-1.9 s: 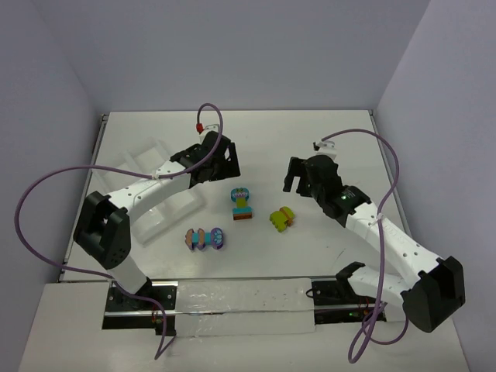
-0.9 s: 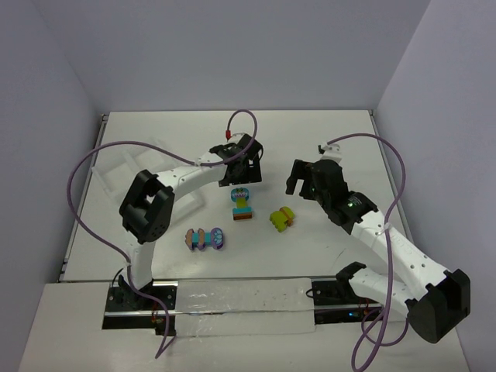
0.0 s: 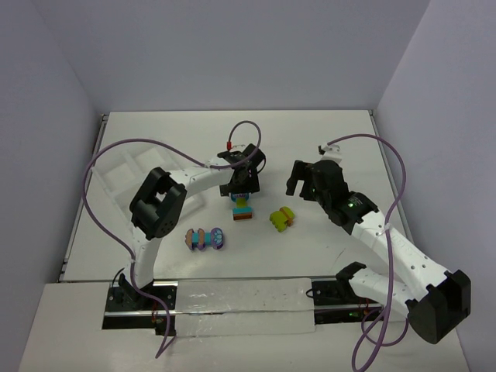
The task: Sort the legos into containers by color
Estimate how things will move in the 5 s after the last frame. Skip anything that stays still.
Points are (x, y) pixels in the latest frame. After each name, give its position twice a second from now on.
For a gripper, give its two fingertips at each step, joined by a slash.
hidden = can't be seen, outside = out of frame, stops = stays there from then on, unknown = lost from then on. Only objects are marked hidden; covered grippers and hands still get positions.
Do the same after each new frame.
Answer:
rounded teal lego brick: (240, 194) (241, 189) (241, 185) (241, 171) (242, 166) (242, 166) (242, 166) (233, 162) (222, 157) hidden hidden
small lime lego brick: (241, 201) (241, 196) (241, 191) (241, 178) (242, 174) (242, 173) (242, 173) (248, 180) (254, 189) (268, 189) (265, 188)
small lime lego brick: (242, 205) (242, 200) (242, 196) (242, 183) (243, 178) hidden hidden hidden (256, 193) (269, 193) (266, 192)
teal and orange lego stack: (243, 213) (243, 208) (243, 204) (244, 192) (245, 188) (245, 188) (245, 190) (251, 197) (258, 205) (271, 204) (269, 204)
robot's left gripper: (229, 195)/(250, 192) (231, 196)/(248, 194) (232, 186)/(249, 182) (231, 170)/(247, 162) (233, 171)/(249, 162) (232, 169)/(248, 160) (233, 170)/(249, 162) (231, 168)/(246, 159) (208, 158)/(223, 148) (154, 171)/(170, 160) (156, 185)/(177, 171)
robot's right gripper: (288, 182)/(315, 186) (287, 183)/(313, 187) (274, 189)/(297, 189) (256, 185)/(275, 185) (239, 182)/(258, 185) (236, 176)/(249, 180) (239, 176)/(245, 178) (243, 184)/(249, 185) (254, 192)/(261, 193) (266, 192)/(274, 193) (268, 193)/(276, 194)

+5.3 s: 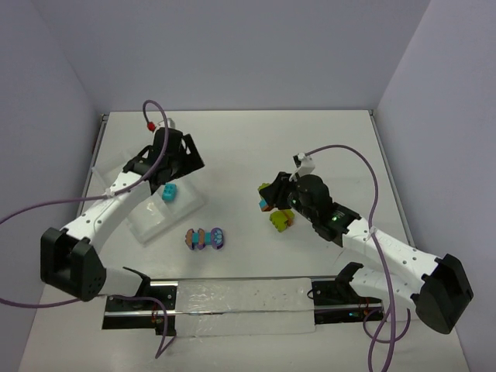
small lime lego brick: (263, 188) (250, 188) (254, 181) (264, 173) (263, 177) hidden hidden hidden (250, 178) (246, 176) hidden
small lime lego brick: (265, 191) (252, 192) (256, 184) (265, 176) (264, 180) hidden hidden hidden (253, 181) (250, 178) hidden
teal and orange lego stack: (268, 203) (258, 204) (261, 195) (267, 185) (267, 188) (267, 189) (267, 189) (266, 189) (262, 187) (257, 184) (257, 184)
robot's left gripper: (181, 171)/(202, 162) (223, 178)/(238, 177) (227, 177)/(239, 177) (231, 184)/(245, 186) (241, 176)/(255, 186) (248, 185)/(262, 196) (259, 192)/(268, 201) (260, 193)/(265, 197) (252, 195)/(258, 199) (249, 190)/(255, 195) (248, 190)/(255, 194)
robot's right gripper: (261, 191)/(269, 191) (248, 188)/(255, 188) (254, 180)/(260, 182) (263, 171)/(269, 177) (260, 177)/(267, 183) (258, 180)/(265, 185) (256, 181)/(263, 186) (256, 180)/(263, 186) (257, 170)/(273, 181) (256, 174)/(269, 181) (250, 179)/(258, 184)

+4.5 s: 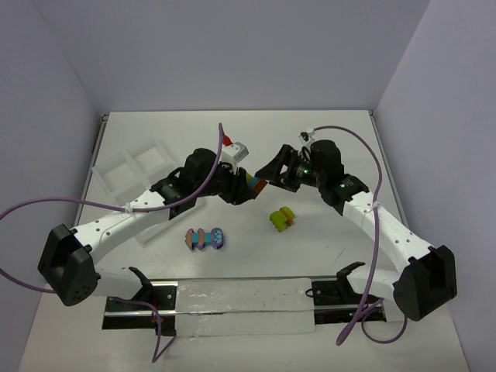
small lime lego brick: (246, 176) hidden hidden hidden hidden (243, 197) (243, 196) (240, 191) (230, 178) (220, 169) (218, 169)
small lime lego brick: (250, 178) hidden hidden hidden hidden (248, 199) (248, 198) (245, 193) (235, 179) (226, 169) (223, 169)
teal and orange lego stack: (257, 184) (257, 184) (257, 184) (257, 190) (257, 197) (257, 203) (257, 202) (258, 199) (260, 195) stops
robot's left gripper: (249, 190)/(255, 195) (248, 190)/(255, 194) (239, 186)/(258, 196) (207, 164)/(225, 165) (230, 181)/(235, 185) (238, 190)/(237, 197) (243, 195)/(243, 197) (238, 188)/(238, 190) (228, 177)/(230, 178) (216, 168)/(220, 168) (213, 169)/(217, 168)
robot's right gripper: (256, 174)/(269, 181) (250, 179)/(259, 184) (252, 179)/(258, 183) (259, 186)/(264, 186) (258, 196)/(261, 192) (256, 201)/(258, 196) (255, 200)/(256, 196) (258, 198)/(260, 194) (262, 186)/(267, 185) (255, 191)/(264, 192) (252, 192)/(272, 194)

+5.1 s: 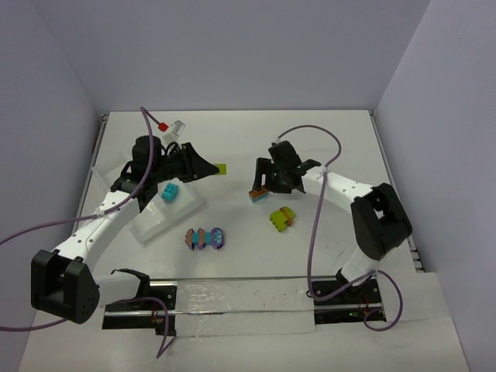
small lime lego brick: (218, 169) (221, 173) (224, 176) (224, 176) (223, 176) (221, 178) (201, 162) hidden hidden (155, 221) (155, 221)
small lime lego brick: (223, 169) (227, 173) (230, 177) (230, 177) (229, 177) (239, 190) (256, 183) (264, 181) (266, 180) (265, 181) (259, 180)
robot's left gripper: (213, 170)/(217, 169) (221, 174)/(224, 175) (223, 174)/(224, 176) (223, 175)/(224, 177) (223, 175)/(224, 177) (222, 178)/(223, 180) (200, 161)/(205, 160) (163, 175)/(169, 172) (139, 198)/(144, 193) (131, 206)/(148, 186) (192, 175)/(210, 172)
robot's right gripper: (253, 188)/(273, 190) (238, 178)/(248, 170) (233, 183)/(238, 176) (229, 183)/(232, 179) (226, 180)/(228, 177) (235, 190)/(237, 187) (251, 186)/(257, 185) (264, 181)/(272, 180) (263, 183)/(270, 182) (261, 185)/(269, 184) (254, 184)/(261, 183)

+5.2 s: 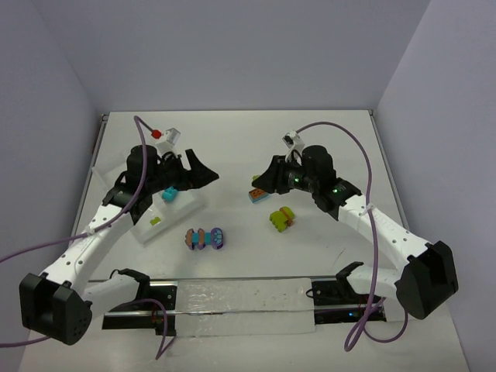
small lime lego brick: (257, 180) (246, 191) (241, 192) (237, 193) (235, 198) (234, 201) (233, 202) (232, 202) (230, 200) (229, 198) (212, 177)
robot's left gripper: (202, 177)/(218, 175) (219, 186)/(230, 197) (221, 187)/(233, 207) (226, 186)/(237, 211) (229, 185)/(239, 211) (234, 189)/(241, 212) (236, 195)/(239, 207) (235, 196)/(238, 207) (233, 198)/(236, 209) (231, 195)/(235, 204) (224, 187)/(230, 194)
robot's right gripper: (253, 183)/(260, 182) (242, 191)/(246, 190) (239, 196)/(243, 196) (234, 193)/(237, 194) (233, 199)/(235, 199) (232, 204)/(234, 205) (232, 203)/(233, 204) (231, 203)/(232, 204) (229, 204)/(231, 205) (229, 205)/(233, 207) (237, 188)/(251, 185)

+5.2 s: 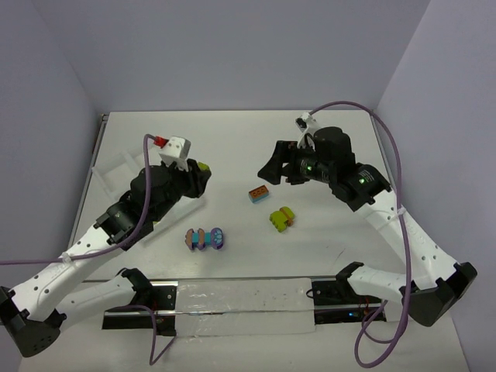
small lime lego brick: (203, 167) hidden hidden hidden hidden (146, 208) hidden (146, 208) hidden hidden hidden
robot's left gripper: (201, 169)/(210, 171) (151, 206)/(158, 199) (133, 202)/(139, 195) (132, 207)/(150, 187) (182, 199)/(207, 193) (197, 223)/(222, 220) (241, 190)/(264, 199) (248, 183)/(267, 195) (253, 185)/(268, 195) stops
robot's right gripper: (259, 172)/(279, 171) (261, 182)/(283, 182) (260, 189)/(281, 188) (260, 190)/(281, 189) (267, 183)/(290, 183) (275, 176)/(298, 178) (298, 174)/(321, 181) stops

